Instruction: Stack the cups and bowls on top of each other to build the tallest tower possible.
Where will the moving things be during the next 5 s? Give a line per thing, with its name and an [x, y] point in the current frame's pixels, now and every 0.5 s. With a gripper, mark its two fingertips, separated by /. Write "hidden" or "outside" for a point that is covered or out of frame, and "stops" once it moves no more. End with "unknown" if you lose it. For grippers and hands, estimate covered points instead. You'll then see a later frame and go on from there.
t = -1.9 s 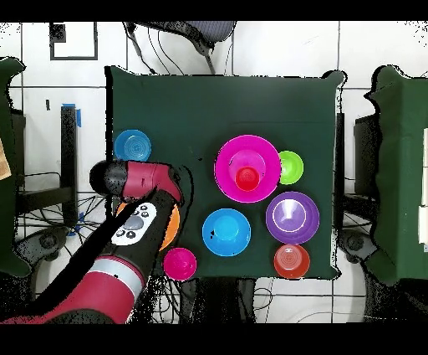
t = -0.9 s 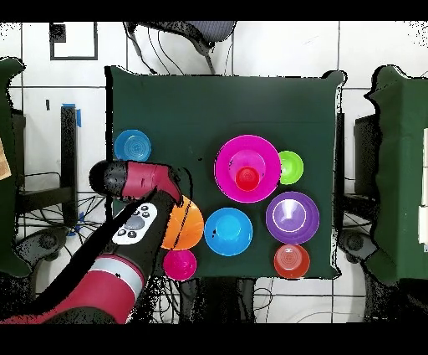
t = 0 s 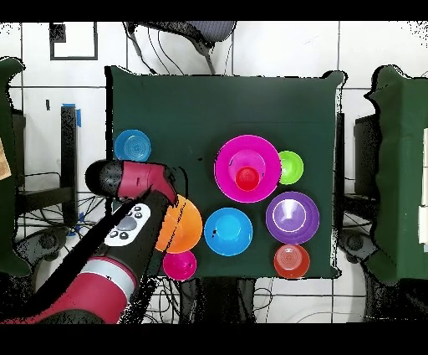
large orange bowl: [171, 223] [161, 230] [156, 231] [156, 227] [160, 222] [164, 216] [164, 216] [160, 217] [155, 215] [157, 213] [163, 211]
gripper: [160, 192]/[160, 192] [159, 194]/[159, 194] [153, 201]/[153, 201] [149, 201]/[149, 201] [153, 195]/[153, 195] [157, 190]/[157, 190] [158, 185]/[158, 185] [156, 186]/[156, 186] [150, 189]/[150, 189] [143, 183]/[143, 183] [145, 181]/[145, 181]

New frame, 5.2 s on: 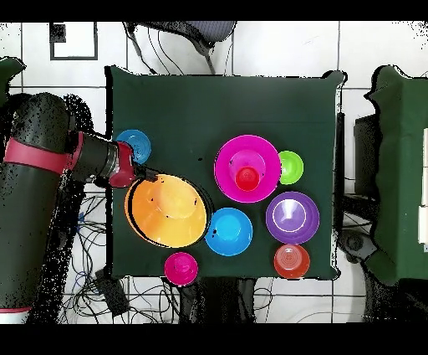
large orange bowl: [167, 210] [169, 207] [172, 202] [176, 194] [183, 186] [190, 181] [194, 177] [193, 172] [193, 170] [194, 170] [196, 171]
gripper: [157, 175]/[157, 175] [158, 169]/[158, 169] [156, 163]/[156, 163] [157, 158]/[157, 158] [161, 154]/[161, 154] [165, 151]/[165, 151] [168, 149]/[168, 149] [166, 142]/[166, 142] [166, 143]/[166, 143] stops

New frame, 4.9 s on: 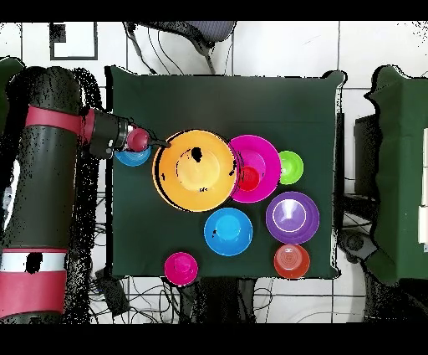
large orange bowl: [196, 171] [197, 171] [200, 170] [204, 168] [208, 164] [213, 160] [217, 156] [218, 152] [219, 148] [223, 144] [227, 140]
gripper: [168, 144]/[168, 144] [170, 145]/[170, 145] [173, 144]/[173, 144] [175, 144]/[175, 144] [178, 140]/[178, 140] [184, 136]/[184, 136] [188, 133]/[188, 133] [186, 130]/[186, 130] [185, 129]/[185, 129] [189, 126]/[189, 126] [194, 122]/[194, 122]

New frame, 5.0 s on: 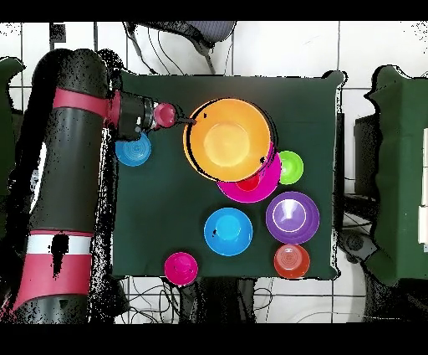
large orange bowl: [227, 140] [230, 138] [237, 129] [248, 119] [253, 114] [261, 124] [270, 134] [267, 138] [265, 138] [265, 139] [268, 144]
gripper: [194, 122]/[194, 122] [195, 121]/[195, 121] [202, 113]/[202, 113] [211, 106]/[211, 106] [216, 102]/[216, 102] [224, 114]/[224, 114] [232, 122]/[232, 122] [228, 126]/[228, 126] [226, 127]/[226, 127] [226, 128]/[226, 128] [231, 133]/[231, 133]

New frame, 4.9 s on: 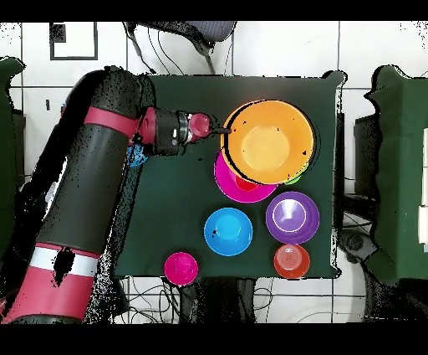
large orange bowl: [267, 142] [271, 149] [273, 155] [269, 161] [268, 164] [274, 170] [276, 176] [274, 186] [271, 190] stops
gripper: [229, 131]/[229, 131] [235, 138]/[235, 138] [235, 147]/[235, 147] [231, 153]/[231, 153] [229, 158]/[229, 158] [235, 164]/[235, 164] [239, 170]/[239, 170] [237, 177]/[237, 177] stops

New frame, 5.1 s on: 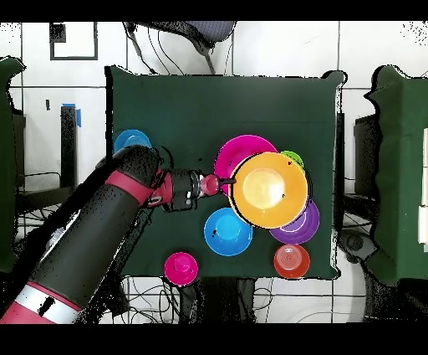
large orange bowl: [269, 190] [263, 192] [259, 195] [259, 195] [260, 196] [262, 200] [263, 206] [261, 208] [261, 204] [259, 199] [257, 196]
gripper: [234, 180]/[234, 180] [228, 182]/[228, 182] [226, 184]/[226, 184] [226, 185]/[226, 185] [226, 185]/[226, 185] [229, 187]/[229, 187] [231, 190]/[231, 190] [231, 191]/[231, 191] [230, 190]/[230, 190] [226, 185]/[226, 185] [224, 182]/[224, 182]

